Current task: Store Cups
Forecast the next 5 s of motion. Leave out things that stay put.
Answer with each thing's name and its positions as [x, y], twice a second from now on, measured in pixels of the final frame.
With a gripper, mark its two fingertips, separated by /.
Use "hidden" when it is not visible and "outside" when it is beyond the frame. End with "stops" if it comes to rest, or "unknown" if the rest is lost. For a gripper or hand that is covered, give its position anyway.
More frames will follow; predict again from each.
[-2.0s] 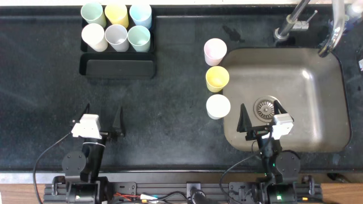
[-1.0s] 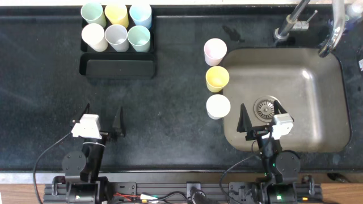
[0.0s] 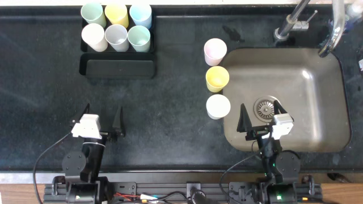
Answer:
pink cup: [215, 52] [215, 52] [215, 52] [215, 52] [215, 52] [215, 52] [215, 52] [215, 51] [214, 50] [211, 48] [181, 46]
left gripper: [88, 103]/[121, 106] [88, 103]/[121, 106] [81, 83]/[116, 86] [113, 50]/[147, 54] [162, 46]/[195, 49] [179, 47]/[208, 49] [189, 48]/[212, 50] [195, 50]/[210, 51] [202, 51]/[208, 51] [203, 49]/[207, 50] [174, 48]/[177, 48]

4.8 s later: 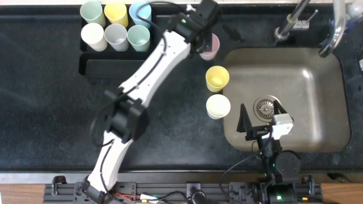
pink cup: [208, 46] [140, 45] [86, 45] [89, 55] [91, 60] stops
left gripper: [201, 48]/[204, 48] [133, 48]/[136, 48] [79, 51]/[82, 49] [83, 61]/[86, 59] [84, 65]/[87, 64] [81, 67]/[86, 63] [73, 69]/[87, 60] [125, 64]/[145, 59] [172, 64]/[197, 63] [188, 76]/[212, 75] [189, 81]/[212, 79]

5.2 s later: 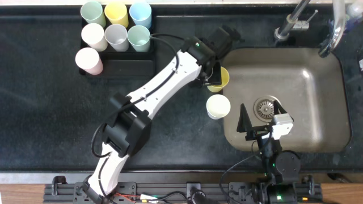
yellow cup: [217, 79] [215, 79] [186, 64] [134, 45] [116, 53] [116, 58] [116, 61] [115, 62] [114, 62] stops
left gripper: [196, 82]/[214, 81] [208, 82]/[213, 82] [181, 68]/[184, 68] [129, 51]/[132, 51] [114, 60]/[117, 60] [113, 65]/[116, 65] [113, 67]/[117, 67] [113, 67]/[117, 67] [110, 68]/[115, 68] [104, 68]/[116, 68] [81, 53]/[105, 53]

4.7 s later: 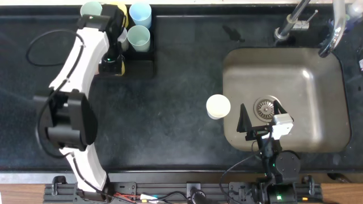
left gripper: [102, 68]/[117, 68] [67, 44]/[97, 43] [64, 24]/[103, 25] [75, 50]/[116, 54] [83, 89]/[120, 94] [90, 100]/[124, 104] [95, 103]/[127, 108] stops

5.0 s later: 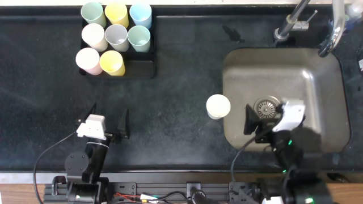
white cup: [218, 107] [218, 107] [218, 107] [218, 107] [218, 106] [220, 104] [216, 103] [188, 76] [154, 43] [143, 48] [145, 58]
right gripper: [247, 105]/[280, 104] [240, 105]/[272, 104] [233, 105]/[264, 105] [226, 104]/[254, 104] [223, 104]/[240, 102] [226, 103]/[230, 102] [221, 102]/[224, 102] [196, 76]/[199, 76] [166, 44]/[169, 43] [155, 52]/[158, 51] [154, 62]/[157, 60]

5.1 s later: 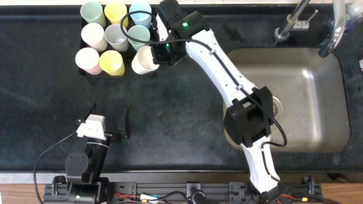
white cup: [145, 60] [145, 62] [144, 63] [143, 63] [141, 63] [136, 63] stops
right gripper: [154, 63]/[158, 62] [152, 65]/[155, 64] [151, 66]/[157, 65] [149, 67]/[158, 66] [148, 66]/[161, 64] [149, 58]/[170, 55] [176, 56]/[204, 52] [216, 75]/[249, 70] [250, 91]/[285, 89] [262, 98]/[299, 103] [255, 102]/[292, 102]

